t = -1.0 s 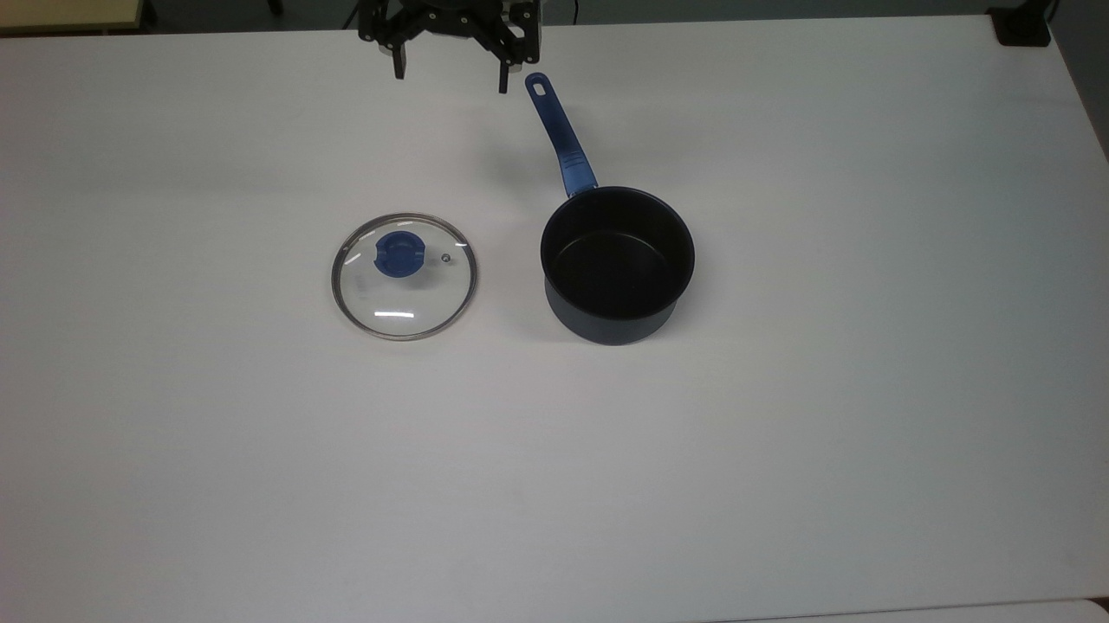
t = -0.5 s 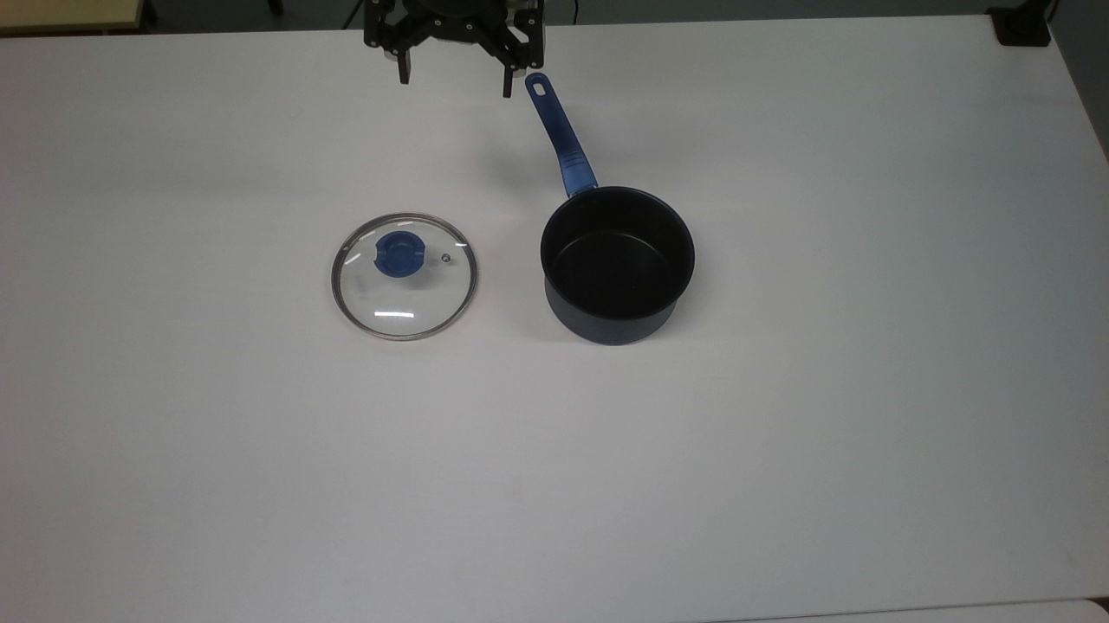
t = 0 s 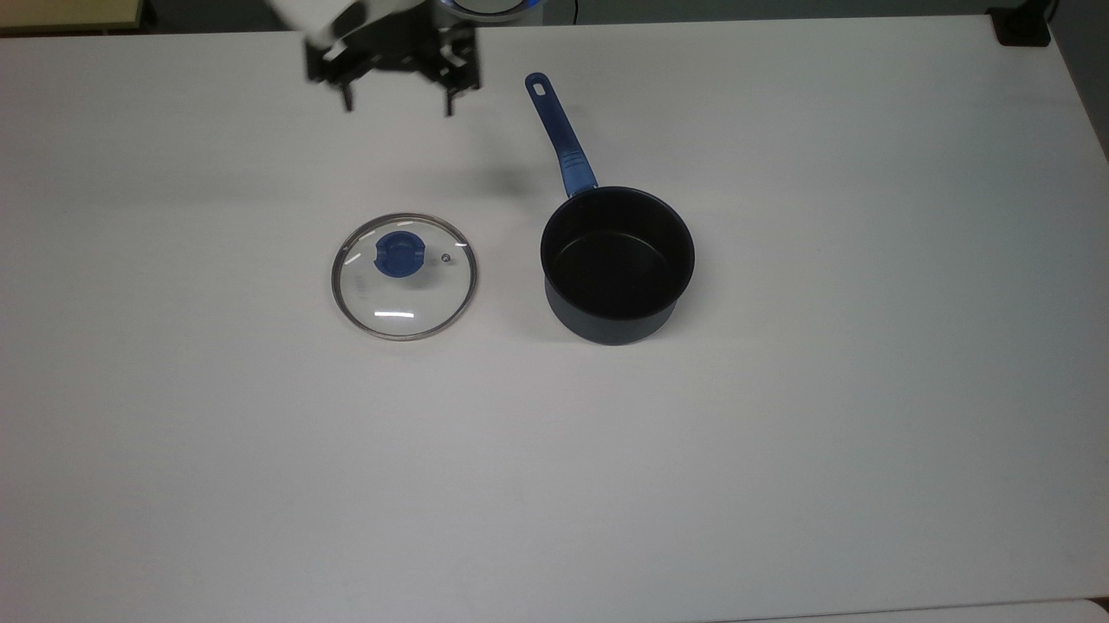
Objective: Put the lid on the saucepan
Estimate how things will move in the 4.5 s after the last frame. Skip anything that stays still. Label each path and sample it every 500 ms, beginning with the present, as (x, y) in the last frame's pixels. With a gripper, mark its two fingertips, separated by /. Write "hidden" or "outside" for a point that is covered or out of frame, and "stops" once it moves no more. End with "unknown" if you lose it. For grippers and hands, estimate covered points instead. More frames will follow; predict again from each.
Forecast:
glass lid with blue knob: (404, 275) (404, 275) (404, 275) (408, 276) (418, 269) (446, 252) (601, 233) (617, 239) (625, 250) (627, 253)
gripper: (357, 103)/(449, 106) (336, 190)/(419, 191) (349, 248)/(427, 247) (374, 258)/(447, 255) (379, 260)/(427, 258) (413, 229)/(467, 229) (582, 209)/(634, 206) (597, 216)/(648, 213) (604, 231)/(657, 229) (533, 211)/(618, 216)

